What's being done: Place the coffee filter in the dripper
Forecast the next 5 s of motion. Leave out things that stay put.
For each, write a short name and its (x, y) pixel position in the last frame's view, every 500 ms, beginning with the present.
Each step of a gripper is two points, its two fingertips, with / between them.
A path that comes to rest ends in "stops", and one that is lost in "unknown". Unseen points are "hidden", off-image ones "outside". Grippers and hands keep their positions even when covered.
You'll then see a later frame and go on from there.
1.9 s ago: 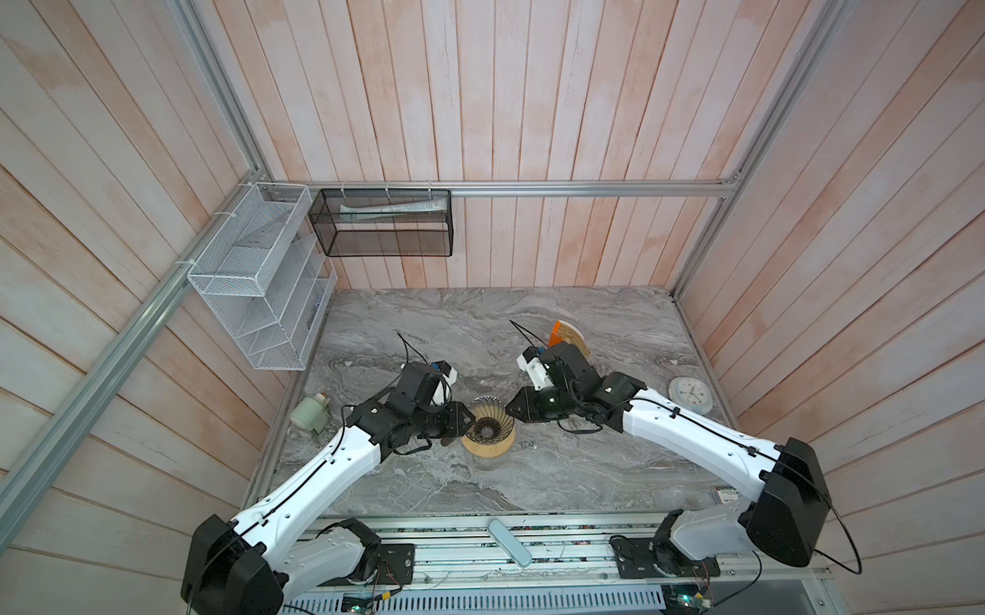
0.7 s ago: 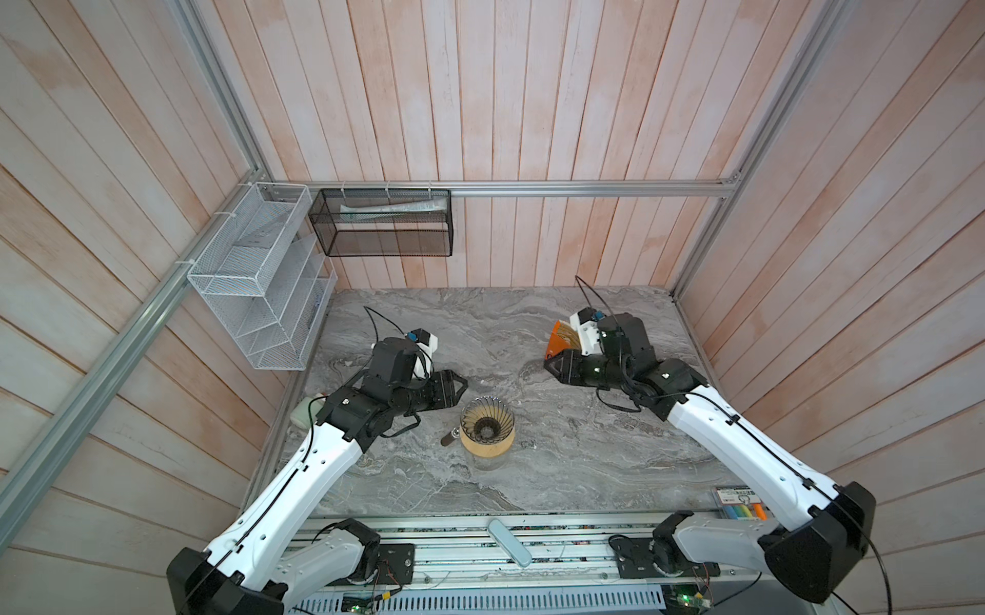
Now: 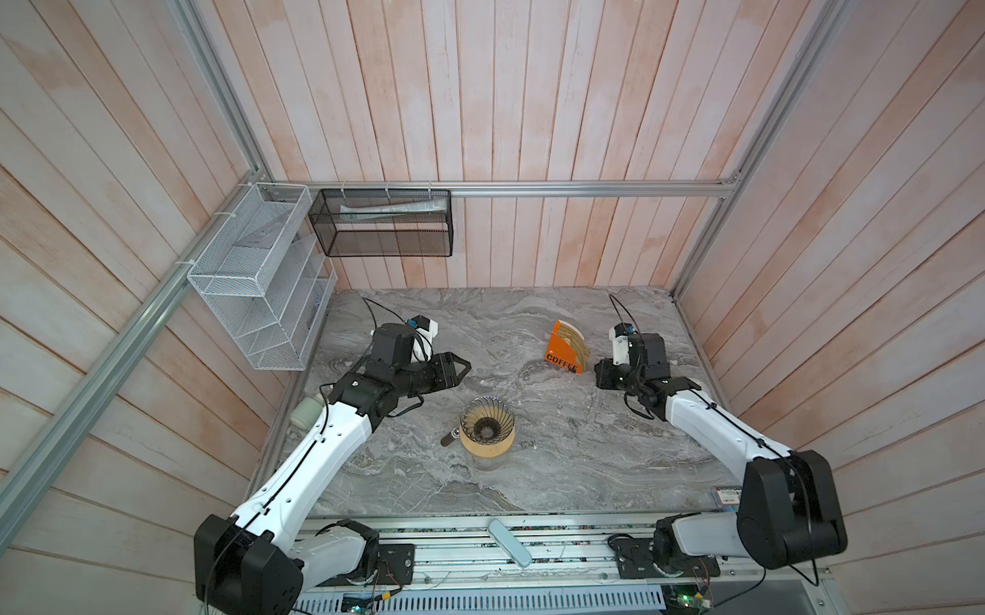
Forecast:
robot's right gripper: (595, 366)/(599, 366) (585, 361)/(591, 361) (582, 354)/(587, 354) (581, 356)/(586, 355) (575, 359)/(582, 358) (576, 355)/(582, 354) (578, 357)/(579, 356) (578, 357)/(578, 357) (581, 352)/(581, 352) (588, 348)/(588, 348) (592, 346)/(592, 346)

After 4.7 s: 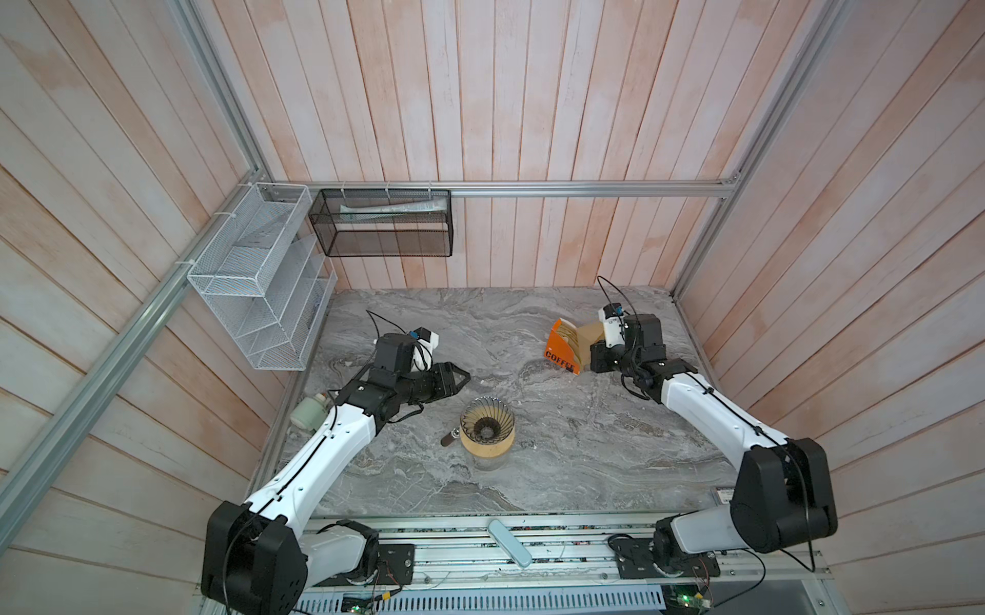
brown paper coffee filter: (582, 343) (570, 348) (557, 354) (530, 365) (503, 400) (495, 418) stops
robot's left gripper: (454, 382)/(470, 377) (454, 383)/(469, 378) (443, 391)/(460, 386) (432, 400)/(450, 395) (429, 401)/(448, 395) (428, 403)/(447, 398) (428, 406)/(447, 401) (431, 405)/(450, 401) (459, 388)/(481, 390) (477, 406)/(500, 413) (480, 403)/(503, 410)
robot's right gripper: (592, 346)/(592, 346) (589, 350)/(589, 350) (558, 360)/(558, 360) (535, 370)/(535, 370) (514, 409)/(514, 409) (507, 424)/(507, 424) (503, 423)/(504, 422) (488, 412)/(495, 404) (548, 371)/(558, 369) (561, 368)/(571, 367) (558, 365)/(567, 364)

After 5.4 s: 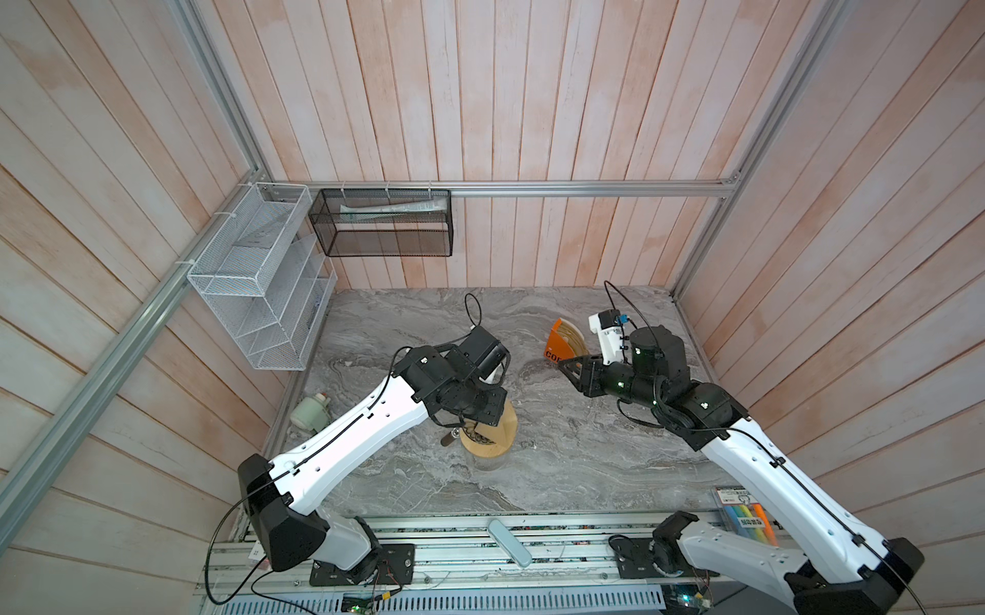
robot's left gripper: (479, 406)/(502, 412) (469, 416)/(492, 422) (456, 414)/(479, 418) stops
robot's right gripper: (559, 365)/(568, 364) (542, 377)/(550, 375) (507, 406)/(515, 401) (497, 407)/(505, 402) (494, 401)/(502, 396) (493, 406)/(500, 401) stops

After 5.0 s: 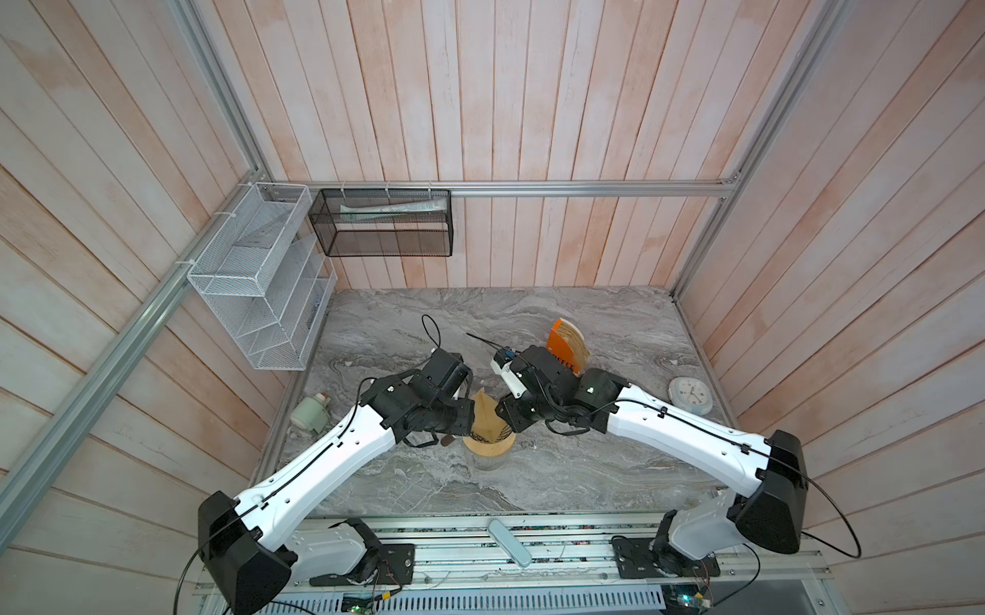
robot's left gripper: (451, 417)/(473, 420) (456, 414)/(474, 416) (462, 416)/(472, 417) (468, 415)/(471, 415) (472, 416)/(472, 416) (472, 418)/(472, 418) (472, 418)/(472, 418) (471, 418)/(471, 418) (471, 417)/(472, 418) (471, 417)/(472, 417) (465, 413)/(478, 414)

